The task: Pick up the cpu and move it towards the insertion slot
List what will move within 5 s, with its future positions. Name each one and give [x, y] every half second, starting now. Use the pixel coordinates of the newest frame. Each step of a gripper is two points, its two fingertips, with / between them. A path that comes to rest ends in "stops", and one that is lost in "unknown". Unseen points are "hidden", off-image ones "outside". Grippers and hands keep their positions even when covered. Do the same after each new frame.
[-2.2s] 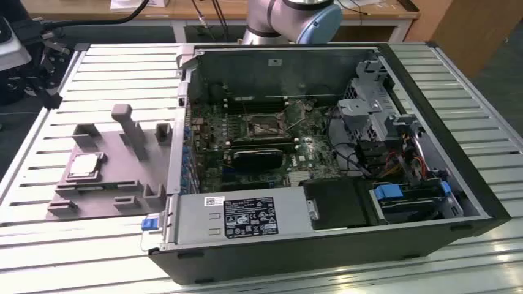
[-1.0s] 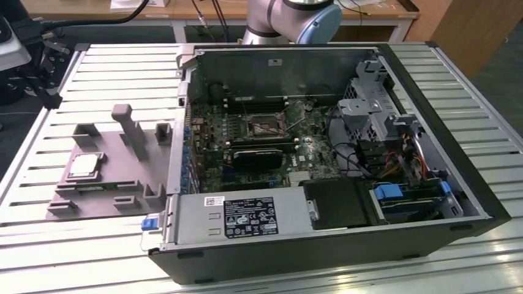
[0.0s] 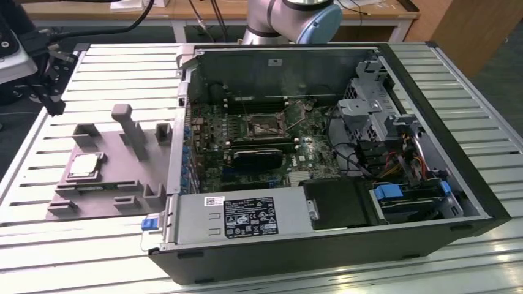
gripper: [64, 116]/[64, 116] [66, 120]/[66, 120] [68, 124]/[68, 124] [69, 128]/[69, 128] [70, 131]/[70, 131] [71, 135]/[71, 135] [73, 138]/[73, 138] [74, 142]/[73, 142] [73, 145]/[73, 145] [73, 148]/[73, 148] [74, 150]/[74, 150]

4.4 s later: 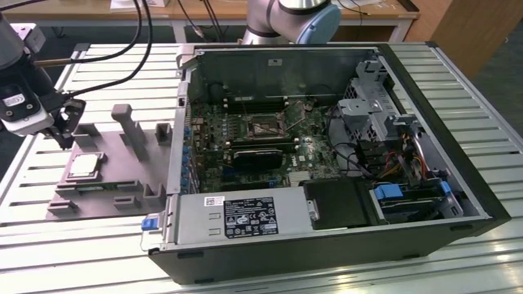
gripper: [73, 147]/[73, 147] [74, 150]/[74, 150] [75, 153]/[74, 153] [76, 155]/[76, 155] [78, 158]/[78, 158] [80, 160]/[80, 160] [82, 162]/[82, 162] stops

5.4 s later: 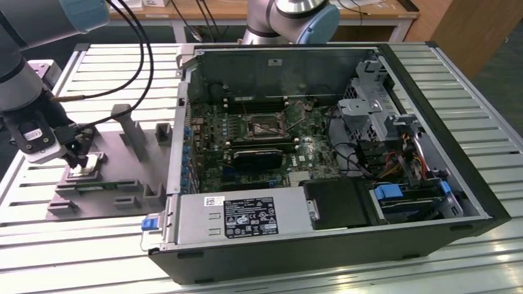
gripper: [87, 165]/[81, 165] [92, 165]/[75, 165] [96, 164]/[70, 165] [98, 164]/[68, 165] [100, 166]/[70, 167] stops

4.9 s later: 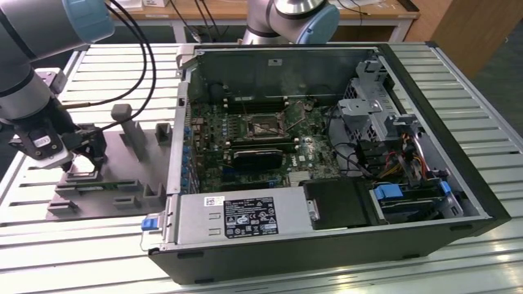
silver square CPU: [84, 164] [84, 164] [84, 164] [84, 163] [83, 163] [83, 162] [81, 160] [78, 156] [75, 153] [72, 149] [68, 145]
gripper: [102, 166]/[73, 168] [102, 166]/[73, 168] [102, 166]/[73, 168] [100, 167]/[75, 168] [99, 167]/[76, 168] [98, 166]/[75, 167] [97, 164]/[73, 165] [95, 161]/[71, 163] [92, 158]/[68, 159] [90, 154]/[65, 155] [86, 149]/[61, 150]

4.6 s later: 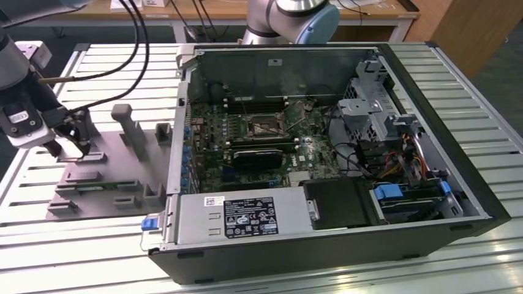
silver square CPU: [71, 149] [67, 143] [62, 138] [58, 133] [53, 126] [48, 120] [43, 113] [38, 106] [32, 98] [26, 91] [22, 86]
gripper: [89, 153]/[64, 154] [86, 148]/[60, 149] [82, 143]/[56, 144] [79, 137]/[51, 138] [75, 131]/[47, 132] [70, 124]/[41, 126] [66, 118]/[36, 119] [61, 110]/[31, 112] [56, 103]/[25, 105] [52, 96]/[20, 98] [48, 90]/[16, 92]

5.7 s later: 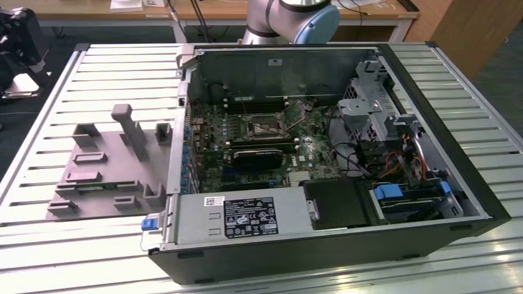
silver square CPU: [22, 85] [30, 85] [42, 84] [57, 84] [73, 82] [88, 82] [104, 82] [119, 81] [135, 80] [151, 79] [163, 78]
gripper: [49, 90]/[17, 92] [57, 89]/[25, 92] [69, 89]/[37, 91] [83, 89]/[50, 91] [98, 89]/[66, 91] [114, 88]/[82, 90] [130, 88]/[98, 90] [145, 88]/[114, 89] [161, 87]/[130, 89] [176, 87]/[146, 88] [192, 87]/[161, 88]

